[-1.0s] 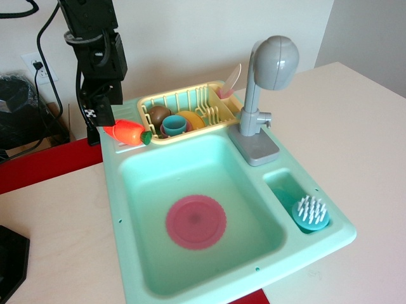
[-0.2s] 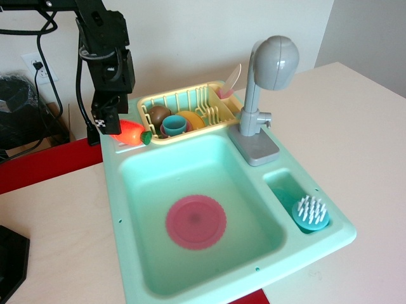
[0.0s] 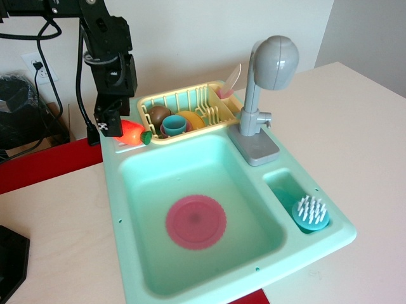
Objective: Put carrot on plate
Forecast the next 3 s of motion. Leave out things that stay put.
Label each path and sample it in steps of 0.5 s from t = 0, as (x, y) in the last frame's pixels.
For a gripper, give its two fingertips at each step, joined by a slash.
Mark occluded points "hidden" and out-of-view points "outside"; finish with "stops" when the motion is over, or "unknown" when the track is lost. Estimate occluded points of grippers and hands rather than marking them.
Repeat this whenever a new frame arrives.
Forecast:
orange toy carrot: (128, 132) (127, 134) (126, 134) (137, 133) (162, 153) (178, 171) (190, 191)
black robot gripper: (117, 136)/(126, 116) (118, 141)/(125, 121) (119, 144)/(124, 126) (127, 145)/(134, 125) (152, 167)/(158, 145) (170, 185)/(175, 164) (183, 203)/(187, 184)

